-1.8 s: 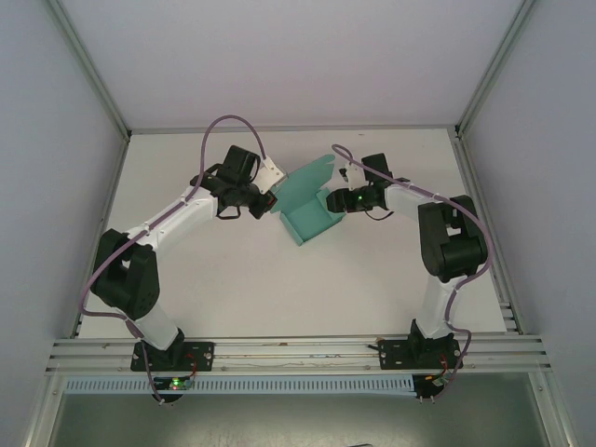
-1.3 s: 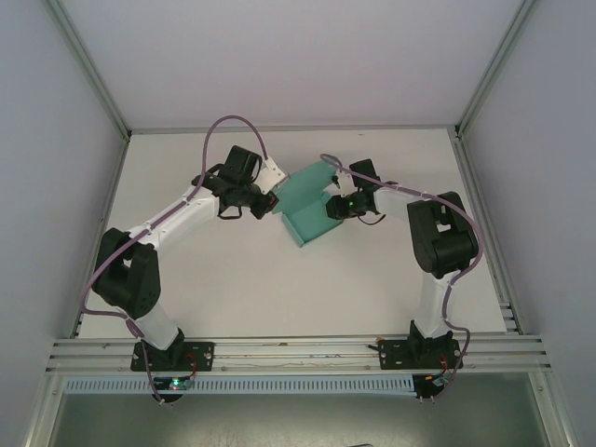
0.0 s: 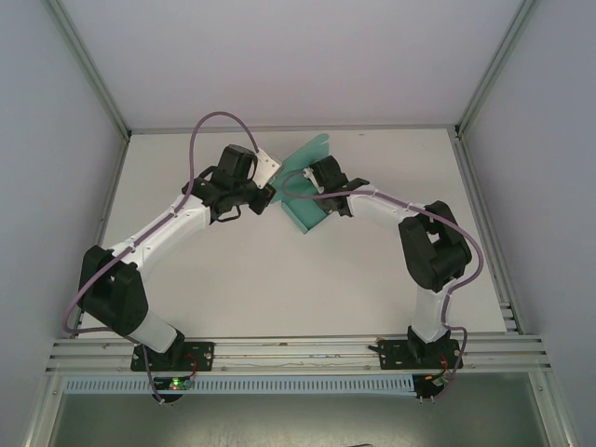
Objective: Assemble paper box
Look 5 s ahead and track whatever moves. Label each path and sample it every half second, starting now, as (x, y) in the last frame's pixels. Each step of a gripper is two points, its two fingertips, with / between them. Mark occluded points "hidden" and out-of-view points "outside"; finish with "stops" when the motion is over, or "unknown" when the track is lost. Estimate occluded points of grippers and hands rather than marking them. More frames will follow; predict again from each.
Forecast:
teal paper box: (305, 185) (302, 184) (299, 184) (303, 192) (306, 209) (304, 235) (304, 235) (303, 232) (302, 216) (299, 197) (302, 197)
robot's left gripper: (271, 187)/(271, 187) (271, 181)/(271, 181) (266, 184)/(266, 184) (269, 187)/(269, 187) (272, 203)/(272, 203) (274, 220)/(274, 220) (274, 218)/(274, 218) (272, 213)/(272, 213) (271, 204)/(271, 204) (280, 179)/(280, 179) (283, 190)/(283, 190)
robot's right gripper: (331, 189)/(332, 189) (327, 191)/(328, 191) (323, 190)/(323, 189) (326, 192)/(347, 183) (334, 200)/(361, 181) (335, 208)/(343, 188) (335, 216)/(337, 208) (333, 218)/(335, 213) (329, 201)/(330, 200) (323, 186)/(324, 186) (323, 181)/(323, 182)

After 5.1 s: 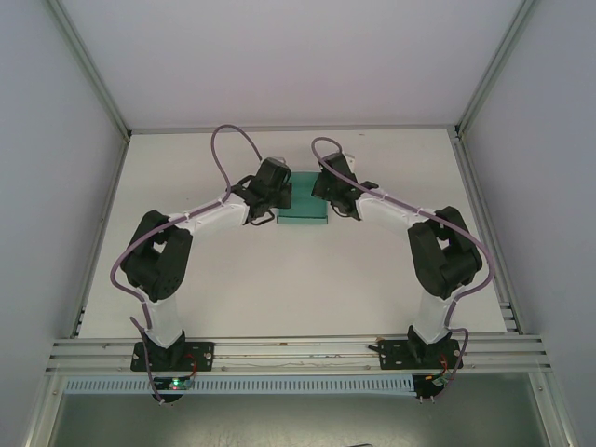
teal paper box: (303, 197) (301, 211) (298, 219) (293, 220) (290, 221) (289, 223) (287, 227) (292, 232) (292, 231) (292, 228) (297, 222)
robot's left gripper: (283, 191)/(283, 191) (281, 208)/(281, 208) (267, 224)/(278, 225) (247, 200)/(280, 198) (255, 206)/(279, 199) (267, 213)/(279, 207) (268, 217)/(278, 213) (270, 219)/(277, 216) (272, 218)/(275, 217) (271, 216)/(272, 216) (267, 214)/(274, 212)
robot's right gripper: (323, 182)/(323, 183) (322, 197)/(323, 197) (321, 206)/(321, 206) (317, 211)/(318, 211) (316, 213)/(317, 213) (314, 219)/(315, 219) (304, 244)/(327, 231) (317, 255)/(344, 239) (320, 212)/(347, 215) (303, 222)/(322, 229) (300, 217)/(306, 222)

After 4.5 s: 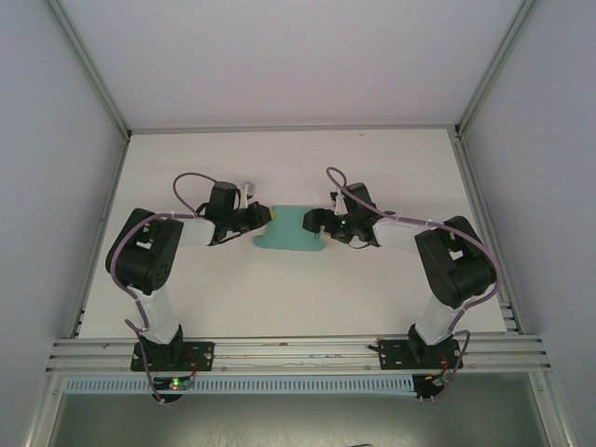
teal paper box: (292, 228) (297, 222) (303, 216) (309, 210) (308, 212) (307, 225) (304, 234) (299, 242) (301, 237) (303, 232) (303, 231)
robot's left gripper: (271, 216)/(272, 216) (268, 214)/(273, 212) (267, 183)/(292, 207) (280, 198)/(292, 232) (288, 205)/(291, 219) (287, 215)/(289, 229) (280, 238)/(281, 251) (281, 238)/(282, 250) (283, 235)/(286, 247) (287, 229)/(290, 241) (286, 230)/(289, 242)
robot's right gripper: (303, 222)/(323, 229) (300, 217)/(306, 222) (324, 201)/(329, 211) (322, 200)/(325, 213) (318, 202)/(321, 216) (352, 193)/(374, 205) (329, 225)/(346, 209) (324, 227)/(328, 224) (326, 218)/(327, 218) (330, 213)/(330, 213) (328, 213)/(328, 214)

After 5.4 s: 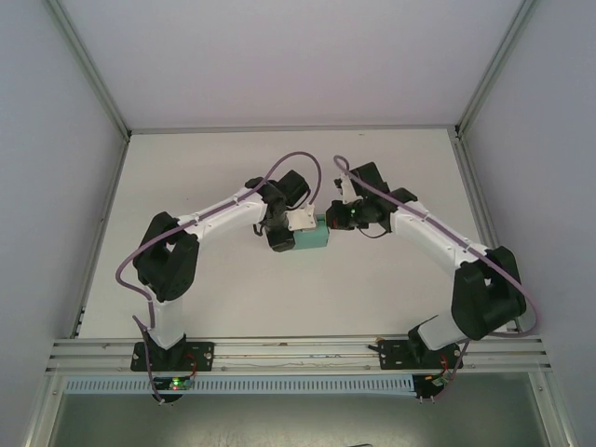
teal paper box: (302, 233) (300, 234) (300, 233) (301, 234) (301, 234) (301, 236) (297, 239) (293, 240) (291, 239) (290, 237) (287, 234)
robot's left gripper: (283, 231)/(287, 244) (282, 231)/(287, 245) (282, 232)/(286, 245) (284, 232)/(287, 245) (284, 232)/(288, 246) (284, 232)/(288, 247) (284, 224)/(293, 250) (263, 210)/(285, 236) (253, 221)/(267, 231) (259, 231)/(262, 232) (262, 227)/(262, 227)
robot's right gripper: (326, 219)/(326, 219) (323, 220)/(323, 220) (322, 216)/(323, 216) (325, 216)/(325, 216) (325, 219)/(326, 219) (325, 219)/(325, 219) (323, 221)/(323, 220) (318, 220)/(318, 220) (316, 220)/(317, 220) stops

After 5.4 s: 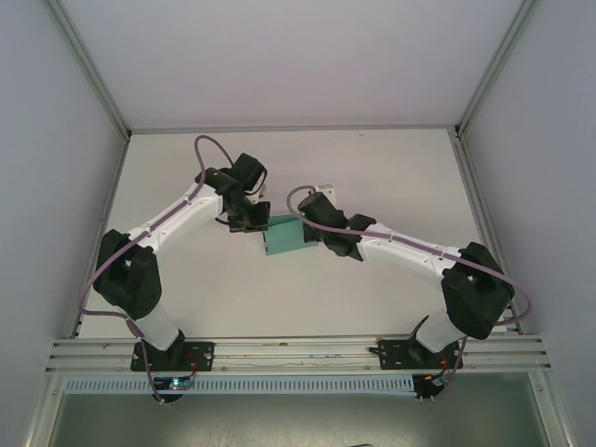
teal paper box: (290, 235) (292, 237) (294, 240) (296, 243) (299, 243) (297, 249) (296, 250) (295, 247) (296, 242) stops
robot's left gripper: (265, 229)/(265, 229) (264, 226)/(264, 225) (266, 235)/(266, 235) (273, 236)/(273, 236) (273, 235)/(274, 235) (263, 242)/(278, 247) (251, 238)/(278, 239) (258, 244)/(276, 239) (269, 242)/(276, 239) (270, 242)/(274, 240) (271, 237)/(275, 236)
robot's right gripper: (313, 220)/(314, 220) (312, 221)/(313, 221) (313, 234)/(318, 233) (311, 232)/(332, 229) (314, 217)/(331, 217) (313, 223)/(327, 224) (312, 225)/(325, 226) (311, 226)/(323, 227) (319, 226)/(321, 226) (320, 222)/(322, 222) (319, 219)/(321, 220)

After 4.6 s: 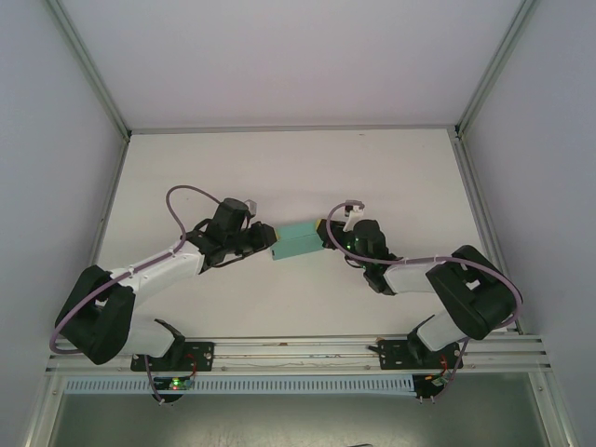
teal paper box: (296, 239) (296, 239) (293, 240) (293, 240) (293, 239) (297, 229) (299, 224) stops
robot's left gripper: (270, 242)/(274, 240) (269, 236)/(276, 234) (252, 225)/(276, 221) (211, 218)/(244, 210) (177, 233)/(211, 221) (173, 237)/(207, 225) (172, 239)/(206, 227) (172, 239)/(207, 227) (168, 235)/(203, 224) (155, 226)/(186, 217) (170, 212)/(201, 207)
robot's right gripper: (320, 222)/(322, 222) (318, 220)/(322, 221) (307, 213)/(320, 212) (290, 236)/(303, 207) (291, 248)/(288, 221) (295, 232)/(294, 219) (298, 215)/(299, 200) (303, 249)/(303, 218) (315, 226)/(333, 196) (387, 211)/(420, 209) (393, 200)/(426, 203)

